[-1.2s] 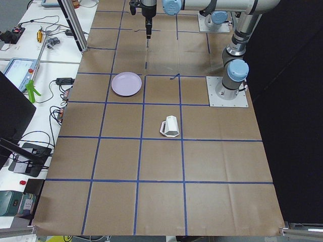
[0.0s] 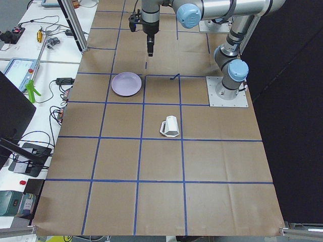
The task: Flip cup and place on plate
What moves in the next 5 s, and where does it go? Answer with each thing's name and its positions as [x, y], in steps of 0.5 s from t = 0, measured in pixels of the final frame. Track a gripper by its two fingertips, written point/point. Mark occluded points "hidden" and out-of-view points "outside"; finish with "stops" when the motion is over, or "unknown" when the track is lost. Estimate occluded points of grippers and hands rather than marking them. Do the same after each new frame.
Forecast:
white faceted cup: [170, 127] [170, 127] [170, 127] [170, 127] [170, 127] [170, 127] [170, 127] [170, 126] [170, 122] [169, 115] [155, 97]
robot gripper: [150, 56]/[150, 53] [163, 100]/[163, 95] [174, 134]/[174, 128] [178, 147]/[178, 141] [178, 143]/[177, 136] [177, 137]/[176, 130] [176, 132]/[175, 124] [174, 129]/[173, 125] [173, 124]/[172, 121] [172, 115]/[171, 112] [158, 96]/[157, 94]

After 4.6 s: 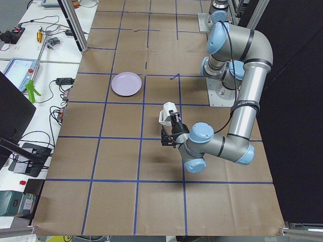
white faceted cup: [169, 114] [152, 94] [136, 74] [126, 63] [122, 61] [124, 69] [127, 76] [128, 80] stops
robot gripper: [172, 114]/[171, 111] [155, 93]/[154, 91] [138, 73]/[137, 71] [128, 59]/[128, 57] [124, 55]/[124, 53] [125, 63]/[124, 61] [125, 72]/[124, 69] [131, 66]/[130, 63] [141, 51]/[141, 48] [149, 43]/[149, 40] [156, 36]/[156, 33]

